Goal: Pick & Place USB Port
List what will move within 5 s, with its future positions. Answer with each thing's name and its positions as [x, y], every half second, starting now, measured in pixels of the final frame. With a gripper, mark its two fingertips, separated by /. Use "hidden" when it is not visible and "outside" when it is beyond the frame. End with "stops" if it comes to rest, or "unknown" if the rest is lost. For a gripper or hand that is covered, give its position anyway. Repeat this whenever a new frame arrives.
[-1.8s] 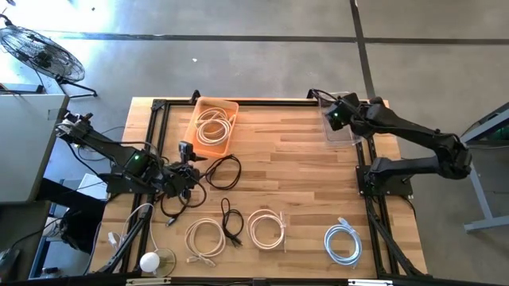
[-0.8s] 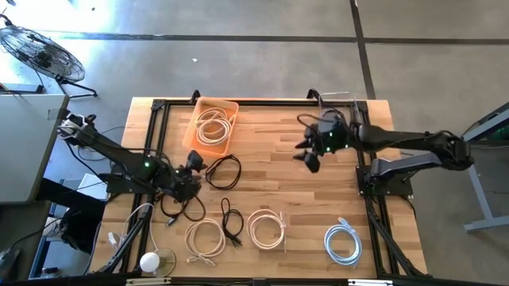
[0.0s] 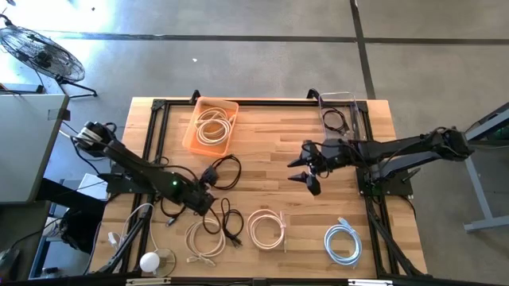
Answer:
black coiled cable: [224, 172] [224, 172] [225, 172] [237, 177] [250, 182] [253, 184] [254, 184] [267, 167] [303, 136] [327, 118] [333, 117]
robot's left gripper: [218, 180]/[210, 187] [219, 180]/[212, 187] [218, 174]/[214, 178] [224, 173]/[224, 174] [238, 184]/[237, 185] [239, 185]/[239, 185] [240, 185]/[240, 186] [236, 172]/[234, 176] [216, 165]/[214, 170] stops
robot's right gripper: [287, 179]/[287, 167] [288, 183]/[287, 172] [289, 192]/[287, 180] [287, 206]/[284, 192] [269, 200]/[268, 190] [265, 195]/[265, 185] [264, 182]/[265, 180] [272, 171]/[272, 171] [314, 138]/[314, 137] [345, 121]/[345, 121] [341, 123]/[341, 123]

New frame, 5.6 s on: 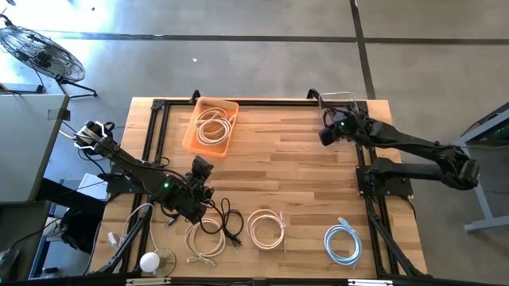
robot's right gripper: [329, 125]/[334, 122] [341, 111]/[351, 108] [324, 127]/[331, 124] [333, 125]/[341, 121] [349, 122]/[358, 119] [318, 130]/[325, 124] [338, 128]/[346, 123] [331, 138]/[338, 132] [320, 201]/[324, 194] [314, 233]/[315, 224] [327, 245]/[331, 238]

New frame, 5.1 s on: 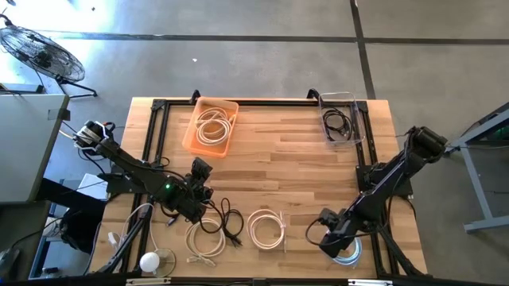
light blue coiled cable: [343, 243] [343, 243] [343, 243] [343, 242] [336, 235] [308, 213] [284, 206] [275, 205] [265, 204] [259, 200] [257, 200]
robot's left gripper: [213, 168]/[210, 173] [213, 168]/[210, 173] [213, 168]/[210, 173] [213, 168]/[210, 173] [212, 169]/[210, 175] [215, 168]/[213, 174] [225, 177]/[222, 181] [239, 191]/[236, 195] [244, 196]/[237, 203] [248, 202]/[243, 210] [256, 196]/[249, 205]
robot's right gripper: [326, 245]/[331, 238] [328, 248]/[334, 242] [327, 254]/[333, 248] [325, 247]/[330, 241] [326, 239]/[327, 237] [300, 226]/[300, 224] [279, 223]/[279, 221] [268, 224]/[268, 222] [266, 224]/[266, 222] [259, 219]/[259, 217] [258, 221]/[258, 219]

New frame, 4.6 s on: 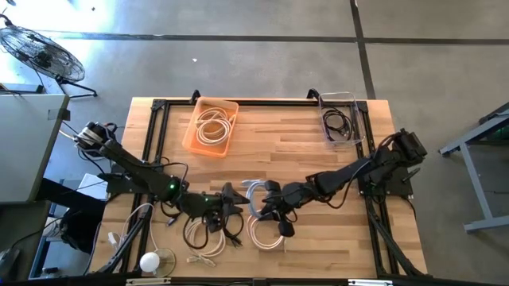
light blue coiled cable: [258, 199] [257, 200] [257, 202] [256, 200] [244, 189] [226, 164] [209, 133] [207, 122] [212, 126] [211, 130] [211, 134]
robot's left gripper: [250, 202]/[244, 210] [256, 195]/[250, 204] [254, 200]/[253, 202] [253, 197]/[252, 198] [244, 192]/[243, 193] [221, 169]/[221, 169] [208, 136]/[208, 137] [202, 116]/[202, 117] [202, 112]/[202, 123] [206, 116]/[205, 131] [203, 164]/[198, 177]
robot's right gripper: [258, 220]/[258, 218] [258, 221]/[258, 219] [258, 221]/[258, 219] [259, 225]/[256, 216] [258, 222]/[255, 212] [260, 204]/[261, 194] [265, 199]/[266, 189] [265, 198]/[267, 188] [267, 199]/[268, 189] stops

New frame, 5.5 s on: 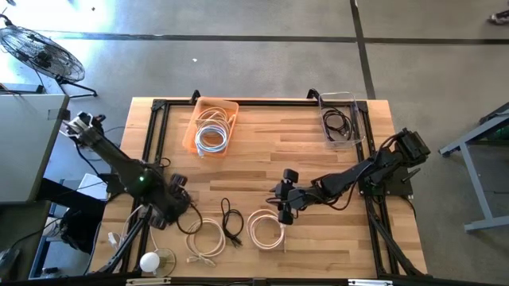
small black USB cable: hidden hidden hidden hidden hidden [187, 196] [204, 188] [221, 180] [239, 184] [249, 185] [249, 188]
robot's left gripper: [183, 201]/[179, 211] [183, 205]/[180, 216] [185, 207]/[182, 218] [184, 206]/[182, 216] [179, 204]/[178, 214] [185, 204]/[185, 205] [199, 188]/[199, 189] [215, 192]/[215, 192] [234, 195]/[234, 196] [247, 187]/[247, 187] [244, 195]/[244, 195]
robot's right gripper: [268, 202]/[270, 193] [269, 203]/[270, 193] [270, 208]/[271, 198] [271, 211]/[272, 201] [272, 212]/[272, 202] [270, 210]/[271, 200] [267, 216]/[267, 205] [261, 210]/[262, 198] [260, 216]/[259, 203] stops

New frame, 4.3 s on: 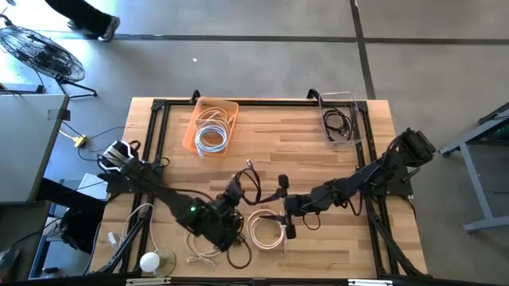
small black USB cable: [248, 184] [250, 185] [247, 193] [251, 191] [255, 191] [264, 184] [297, 148] [350, 110] [342, 116] [340, 122] [340, 123]
robot's left gripper: [245, 190]/[244, 190] [246, 191]/[246, 192] [242, 198]/[242, 198] [246, 197]/[246, 198] [252, 196]/[252, 196] [250, 189]/[248, 191] [236, 187]/[232, 188] [230, 183]/[226, 187] [228, 179]/[224, 184] stops
robot's right gripper: [259, 216]/[258, 204] [260, 215]/[258, 205] [260, 215]/[259, 205] [260, 216]/[258, 206] [259, 216]/[258, 207] [260, 209]/[259, 208] [285, 164]/[286, 163] [329, 118]/[329, 118] [328, 129]/[329, 128] [318, 123]/[325, 119] [321, 126]/[327, 122]

